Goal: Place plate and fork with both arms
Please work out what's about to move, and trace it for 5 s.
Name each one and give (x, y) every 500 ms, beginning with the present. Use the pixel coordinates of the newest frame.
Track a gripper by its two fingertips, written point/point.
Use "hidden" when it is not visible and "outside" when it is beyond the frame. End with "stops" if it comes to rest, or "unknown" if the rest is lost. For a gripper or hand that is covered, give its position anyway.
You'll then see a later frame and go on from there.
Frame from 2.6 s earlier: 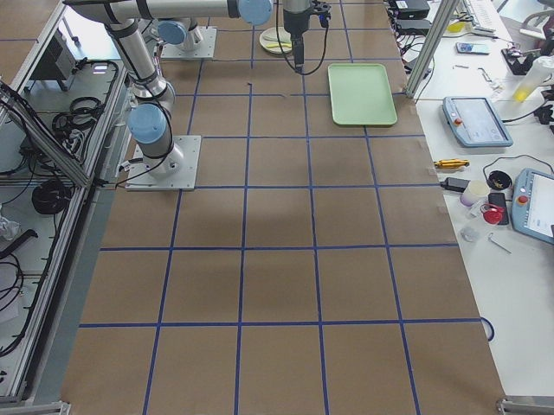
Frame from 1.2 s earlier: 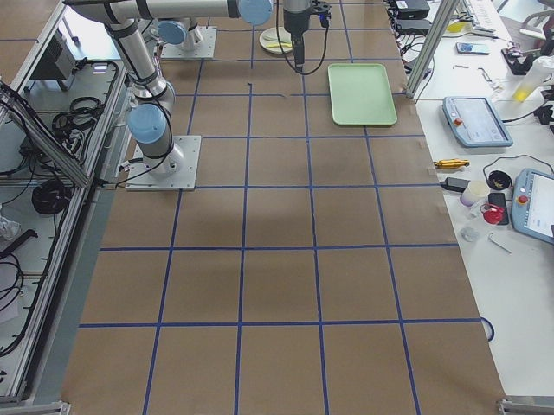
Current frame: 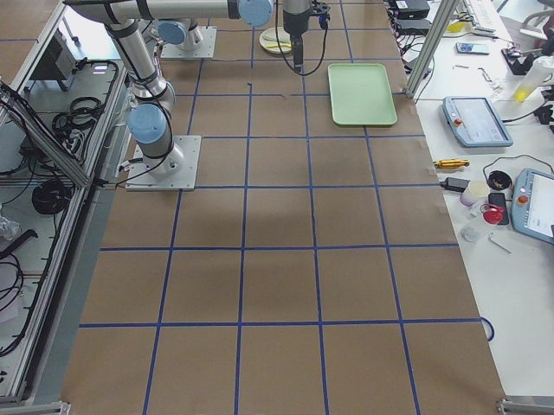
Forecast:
white round plate: (279, 40) (279, 40) (279, 40) (279, 40) (279, 40) (280, 40) (285, 40) (303, 42) (323, 52) (338, 65) (348, 81)
yellow plastic fork: (280, 45) (280, 45) (280, 45) (280, 45) (280, 45) (281, 45) (286, 45) (304, 47) (324, 57) (339, 71) (349, 87)
pale green spoon: (276, 40) (276, 40) (276, 40) (276, 40) (276, 40) (277, 40) (283, 40) (300, 42) (320, 53) (334, 65) (344, 81)
robot's left gripper: outside outside/(287, 0) (288, 2)/(286, 12) (280, 15)/(278, 23) (278, 25)/(277, 30) (278, 29)/(277, 31) (282, 27)/(282, 27) (298, 26)/(298, 26) (314, 35)/(314, 35) (334, 53)/(335, 54) (346, 71)/(346, 71)

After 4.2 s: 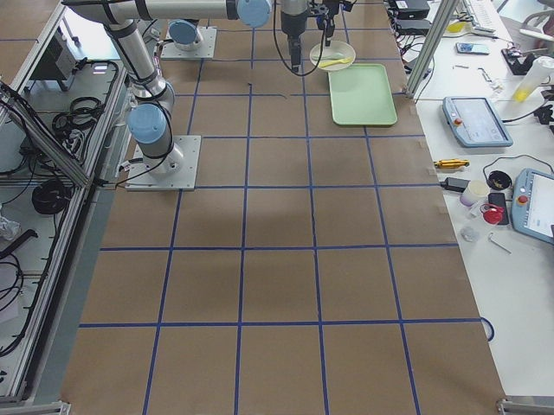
white round plate: (332, 56) (343, 72) (352, 86) stops
yellow plastic fork: (333, 62) (344, 78) (353, 93) stops
pale green spoon: (329, 57) (339, 72) (348, 86) stops
robot's left gripper: (323, 43)/(323, 43) (342, 63)/(342, 63) (346, 73)/(347, 73) (347, 73)/(348, 74) (341, 63)/(344, 68) (316, 30)/(319, 40) (295, 4)/(297, 14) outside outside outside/(286, 2) outside/(284, 5)
robot's right gripper: (293, 56)/(295, 73) (293, 54)/(295, 71) (293, 56)/(295, 73) (293, 57)/(295, 73) (293, 57)/(295, 74) (293, 57)/(295, 74) (293, 58)/(295, 75) (294, 59)/(297, 75) (314, 61)/(319, 76) (340, 67)/(344, 81) (349, 73)/(352, 87)

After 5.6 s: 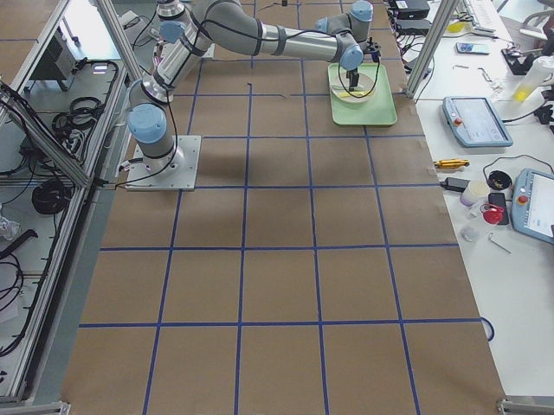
yellow plastic fork: (354, 93) (354, 93) (354, 93) (354, 93) (354, 93) (355, 91) (356, 94) (359, 102) (360, 108) (358, 111) (357, 112)
robot's right gripper: (347, 78)/(350, 91) (344, 85)/(346, 94) (345, 87)/(347, 95) (344, 88)/(346, 96) (344, 91)/(345, 97) (344, 93)/(345, 97) (348, 85)/(349, 88) (353, 97)/(354, 100) (351, 107)/(352, 111) (348, 110)/(349, 114) (345, 101)/(350, 113)

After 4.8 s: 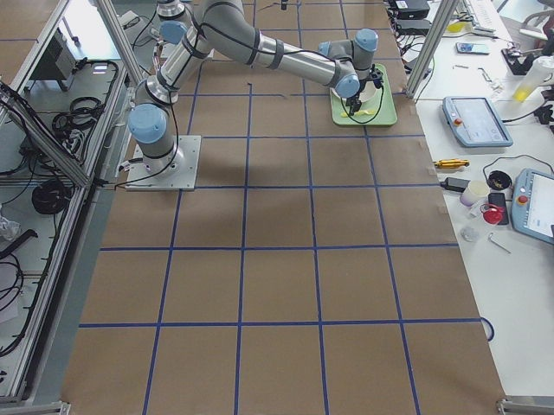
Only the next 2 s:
robot's right gripper: (347, 107)/(349, 115) (338, 90)/(344, 105) (309, 74)/(315, 90) (298, 65)/(302, 80) (298, 62)/(302, 78)

